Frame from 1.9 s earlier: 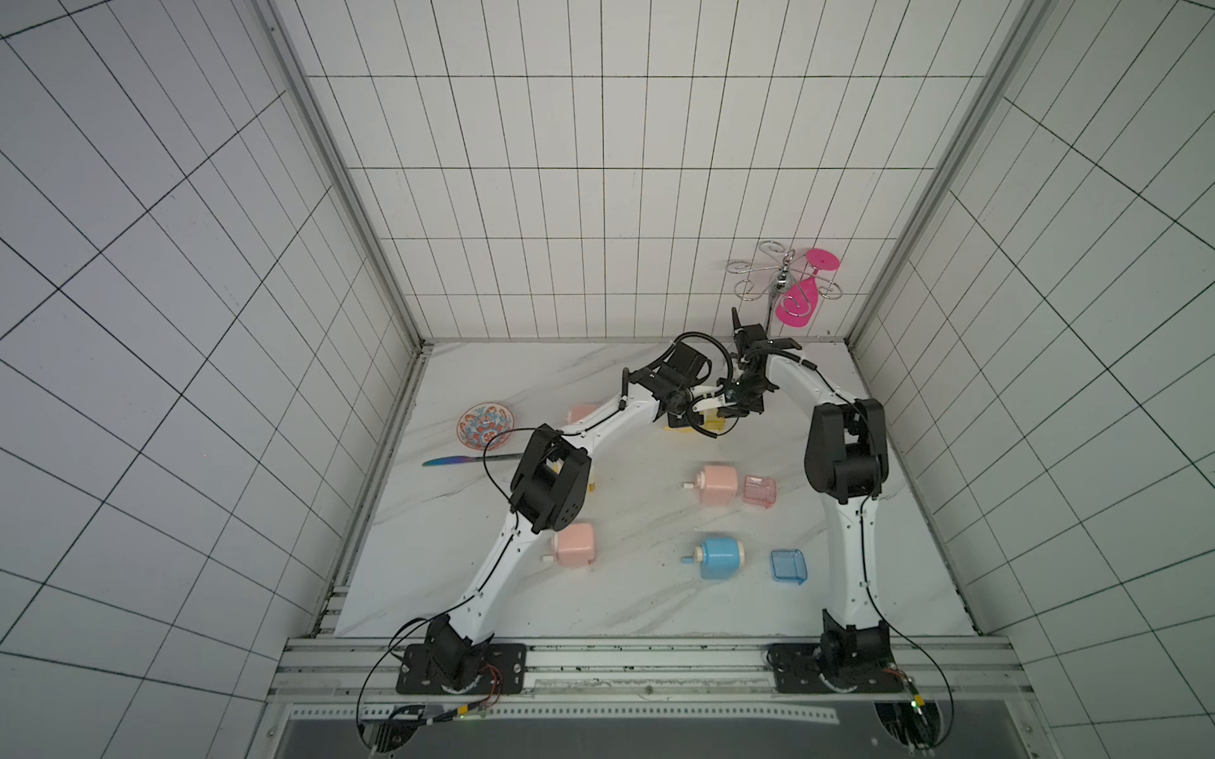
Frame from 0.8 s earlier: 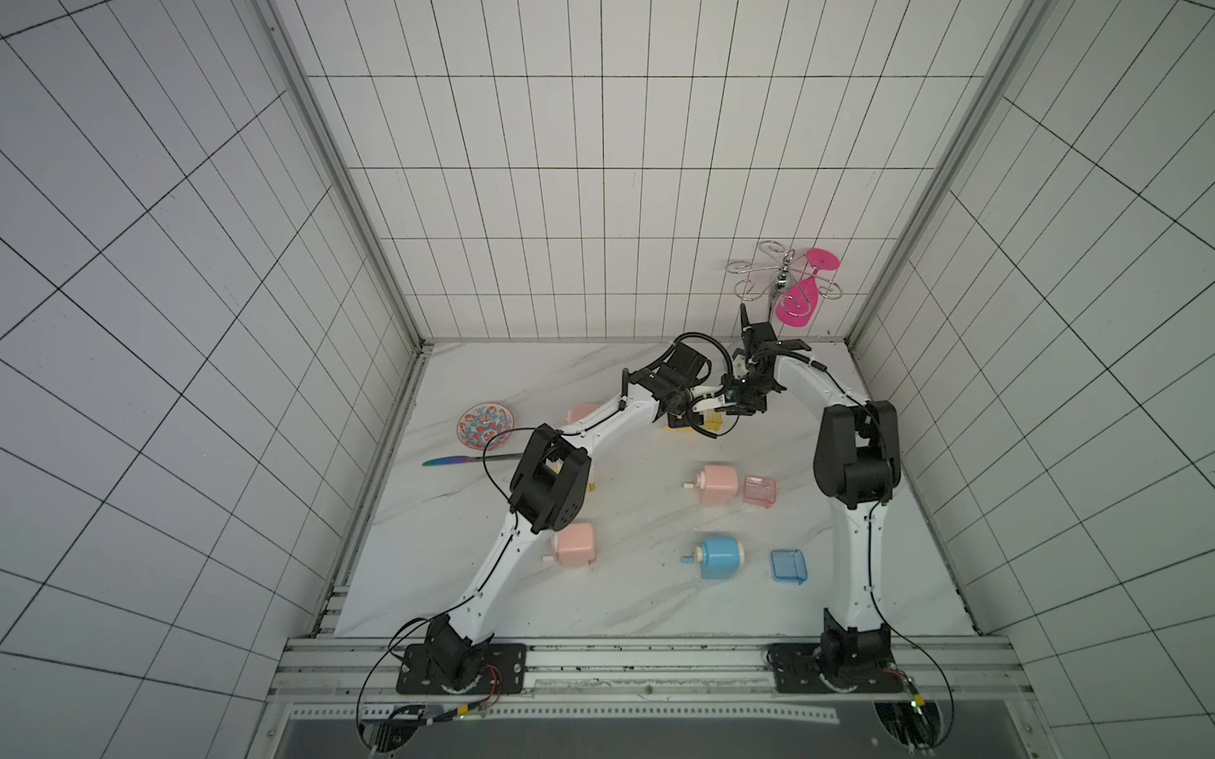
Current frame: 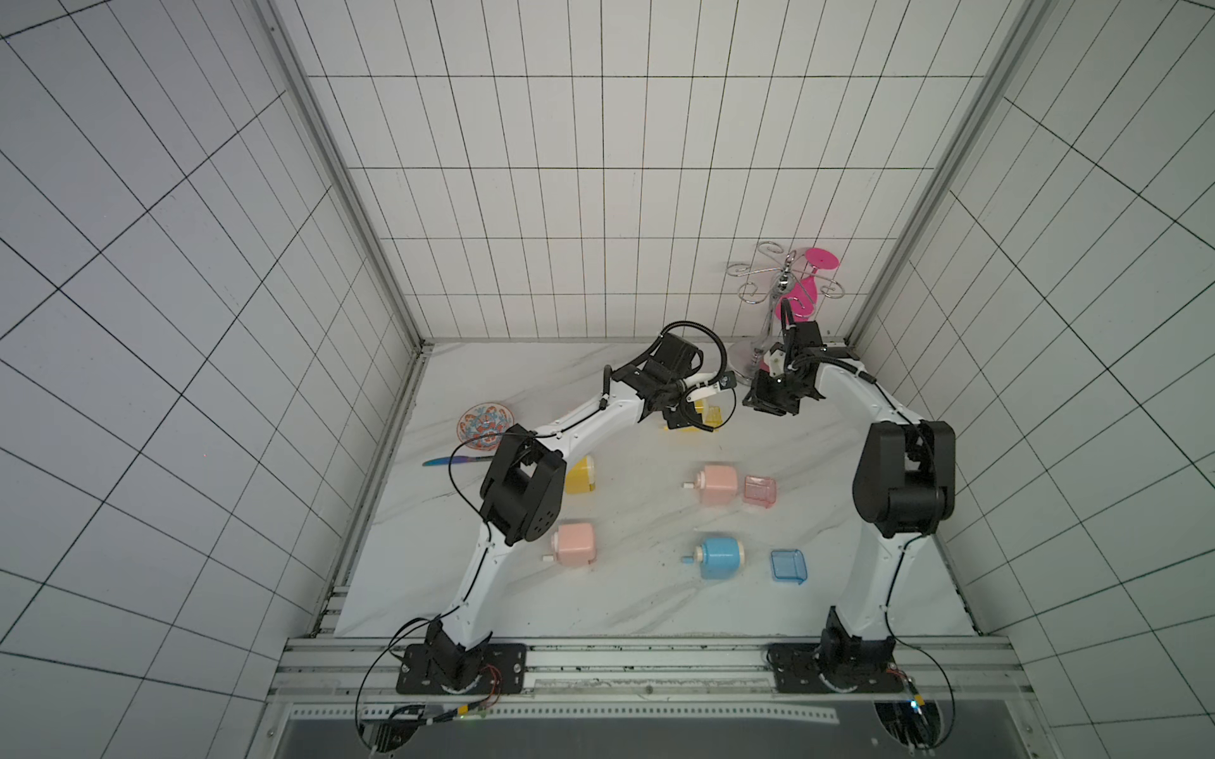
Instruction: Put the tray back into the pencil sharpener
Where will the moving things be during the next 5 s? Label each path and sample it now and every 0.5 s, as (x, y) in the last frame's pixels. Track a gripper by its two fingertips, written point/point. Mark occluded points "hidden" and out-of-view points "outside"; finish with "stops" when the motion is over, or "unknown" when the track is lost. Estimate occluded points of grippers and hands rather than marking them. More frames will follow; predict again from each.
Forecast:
left gripper: (687, 427)/(689, 402) (664, 387)/(683, 366) (676, 407)/(693, 393) (673, 407)/(688, 394) (673, 410)/(689, 396) (674, 412)/(691, 398) stops
right gripper: (748, 408)/(742, 400) (746, 423)/(738, 414) (743, 425)/(736, 416) (739, 424)/(733, 416) (732, 419)/(727, 412) (723, 414)/(720, 408) (720, 413)/(716, 406) (716, 412)/(712, 404) (722, 412)/(718, 405) (713, 415)/(710, 409) (707, 416)/(703, 410)

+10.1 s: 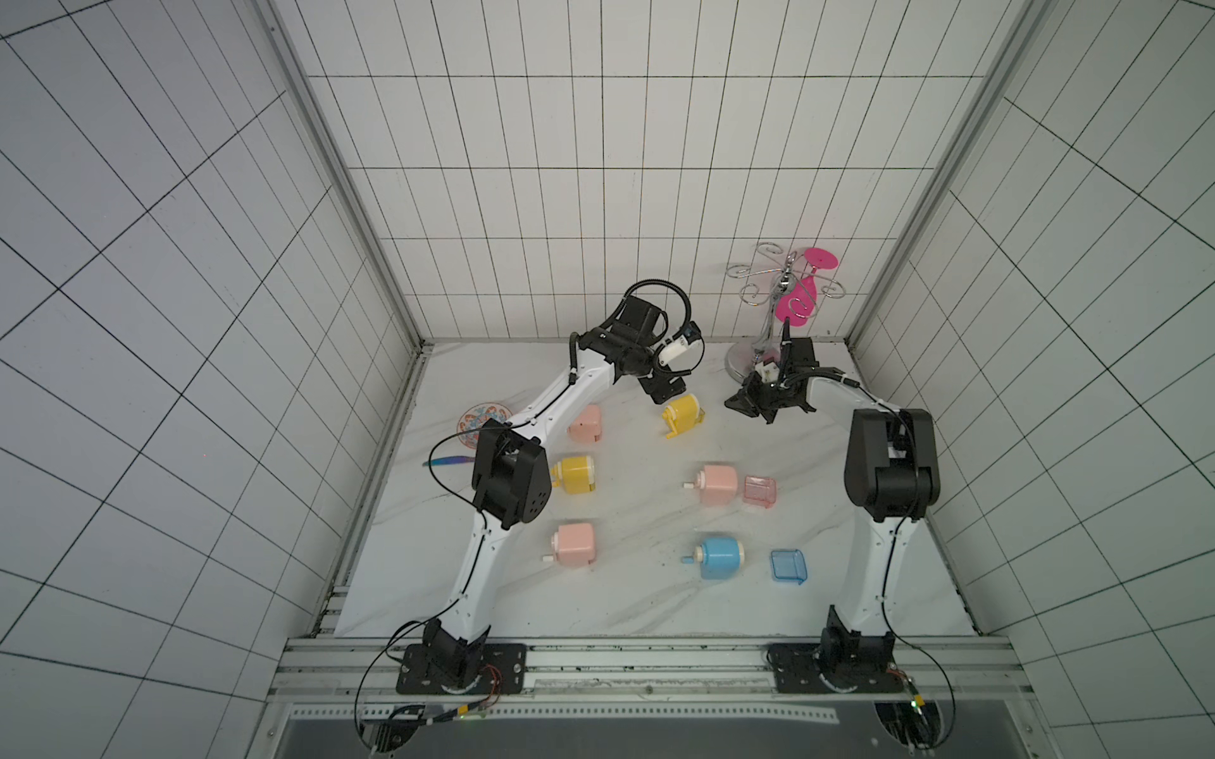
yellow pencil sharpener: (681, 414) (681, 415) (681, 417) (681, 417) (683, 419) (688, 423) (695, 426) stops
transparent yellow tray: (693, 417) (693, 419) (693, 420) (693, 421) (694, 423) (700, 427) (708, 431) stops
left gripper: (661, 404)/(683, 389) (666, 413)/(686, 397) (671, 422)/(688, 405) (674, 427)/(689, 410) (675, 429)/(690, 412) (679, 434)/(693, 417) (685, 436)/(699, 419) stops

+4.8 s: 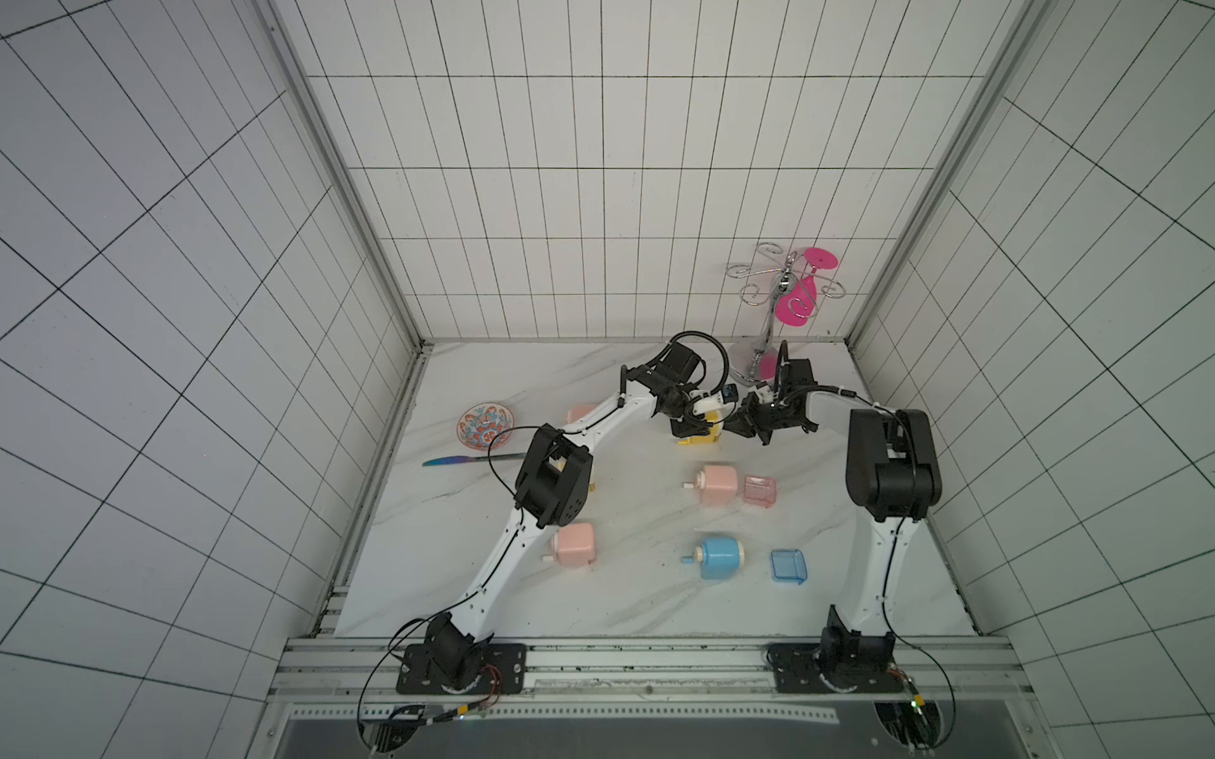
left gripper: (691, 438)/(704, 421) (691, 437)/(704, 420) (692, 436)/(705, 420) (693, 436)/(708, 421) (691, 435)/(707, 420) (692, 435)/(707, 420) (690, 431)/(707, 414) (680, 425)/(703, 402) (703, 497)/(716, 477) (717, 510)/(721, 483) (720, 509)/(721, 479)
right gripper: (723, 429)/(721, 423) (723, 429)/(720, 423) (727, 429)/(723, 423) (730, 429)/(726, 423) (720, 435)/(718, 428) (725, 428)/(722, 421) (738, 422)/(734, 414) (767, 435)/(759, 422) (788, 454)/(779, 441) (791, 463)/(783, 450) (793, 463)/(785, 450)

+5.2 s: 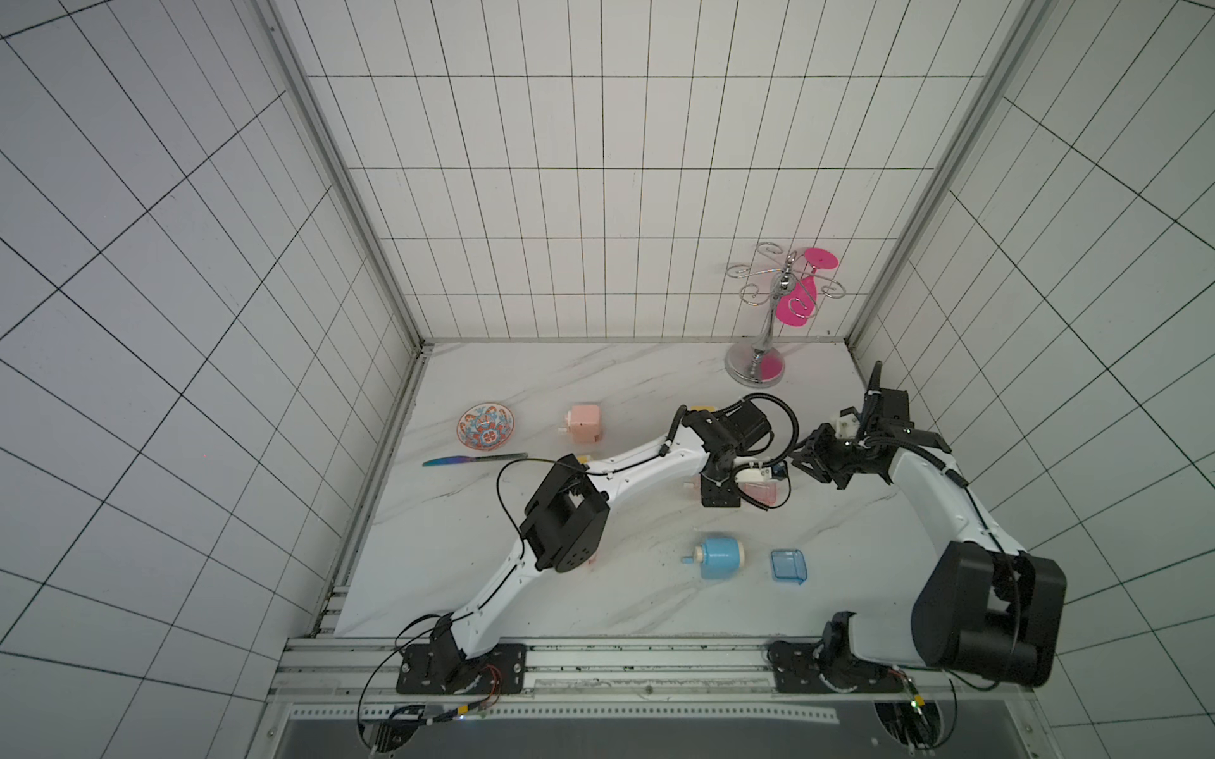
pink pencil sharpener: (716, 484) (715, 483) (705, 474) (694, 461) stops
transparent pink tray: (759, 491) (759, 491) (759, 491) (759, 491) (759, 491) (759, 491) (759, 491) (757, 484) (752, 474) (742, 465) (734, 465)
left gripper: (721, 507)/(721, 476) (717, 500)/(718, 470) (705, 486)/(708, 458) (694, 472)/(697, 446) stops
right gripper: (792, 463)/(784, 450) (790, 464)/(783, 452) (791, 467)/(782, 454) (789, 478)/(780, 463) (786, 493)/(775, 480) (782, 493)/(772, 481) (777, 493)/(770, 484) (771, 487)/(766, 476) (765, 477)/(759, 465) (756, 466)/(750, 457) (747, 465)/(742, 456)

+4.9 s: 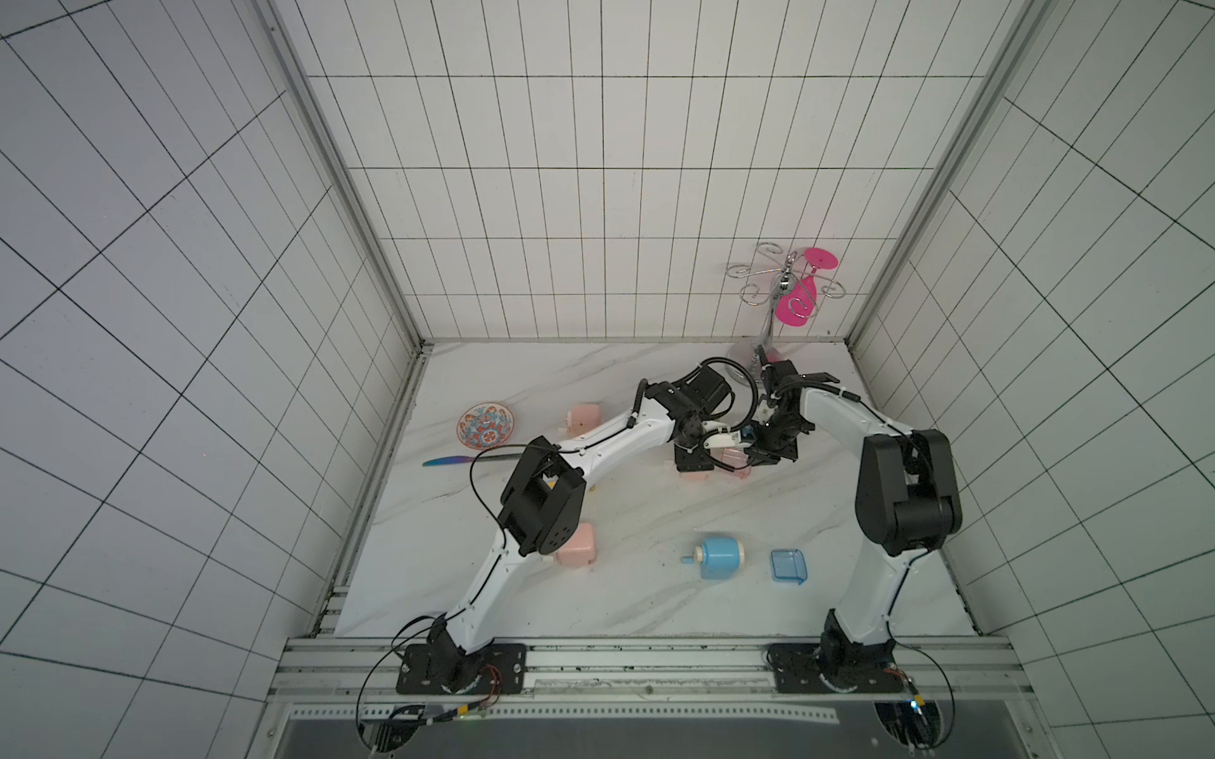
right gripper: (748, 465)/(742, 455) (742, 467)/(738, 457) (738, 469)/(735, 459) (737, 469)/(733, 459) (737, 469)/(733, 459) (737, 469)/(733, 459) (734, 469)/(730, 459) (731, 469)/(727, 459) stops

